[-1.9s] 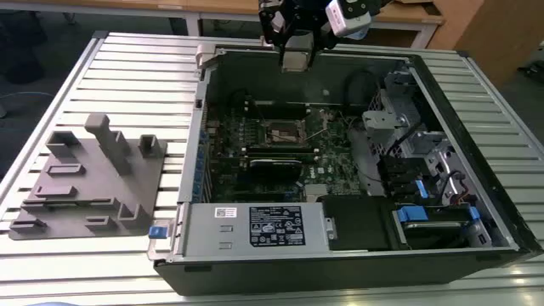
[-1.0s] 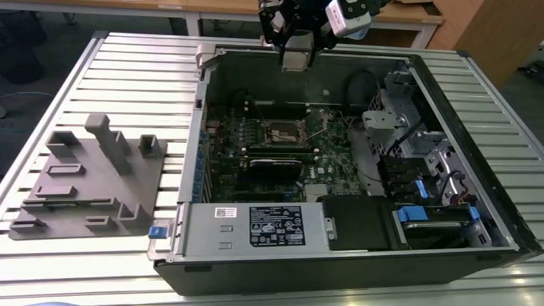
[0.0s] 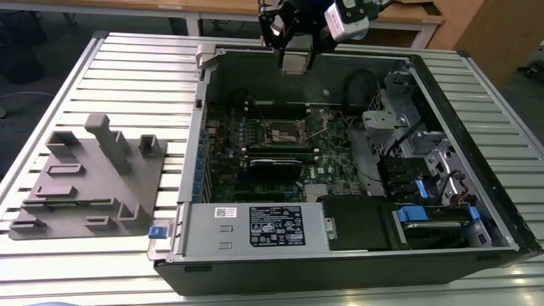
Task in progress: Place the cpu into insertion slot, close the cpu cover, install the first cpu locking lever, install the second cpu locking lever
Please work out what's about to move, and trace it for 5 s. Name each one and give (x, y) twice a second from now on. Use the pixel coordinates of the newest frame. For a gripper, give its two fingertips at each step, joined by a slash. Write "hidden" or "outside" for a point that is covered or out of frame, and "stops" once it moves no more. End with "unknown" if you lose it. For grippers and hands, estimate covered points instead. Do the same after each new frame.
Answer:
silver square CPU: (294, 64) (294, 66) (294, 66) (294, 67) (293, 70) (293, 72) (293, 75) stops
gripper: (306, 72)/(282, 70) (305, 73)/(282, 72) (305, 73)/(282, 72) (305, 74)/(282, 72) (305, 77)/(281, 75) (305, 80)/(281, 79) stops

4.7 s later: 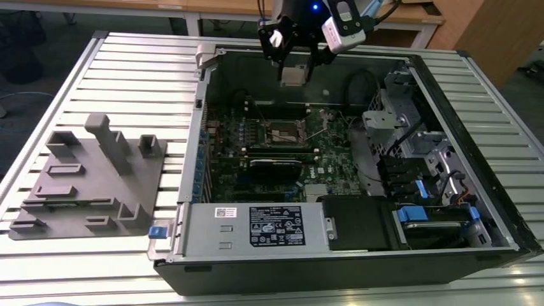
silver square CPU: (292, 76) (292, 78) (292, 79) (292, 82) (292, 86) (292, 87) (292, 87) (291, 88) (291, 90) stops
gripper: (305, 83)/(281, 82) (305, 84)/(281, 82) (304, 85)/(281, 84) (303, 89)/(280, 87) (303, 92)/(280, 91) (303, 93)/(280, 91) (303, 93)/(280, 91) (303, 93)/(280, 92) (302, 96)/(279, 95) stops

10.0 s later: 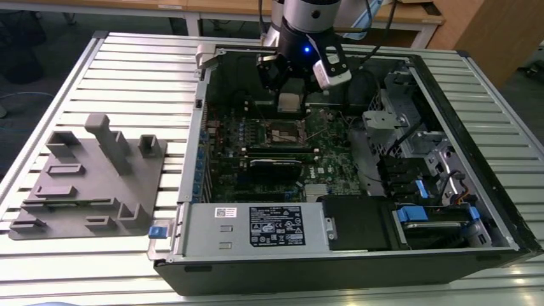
silver square CPU: (289, 102) (289, 103) (289, 104) (289, 106) (288, 108) (288, 111) (287, 114) (287, 116) (286, 118) stops
gripper: (300, 107)/(278, 105) (299, 107)/(278, 106) (299, 108)/(278, 107) (299, 111)/(277, 110) (298, 113)/(277, 112) (298, 114)/(277, 113) (297, 117)/(277, 116) (297, 119)/(276, 118) (296, 121)/(276, 120) stops

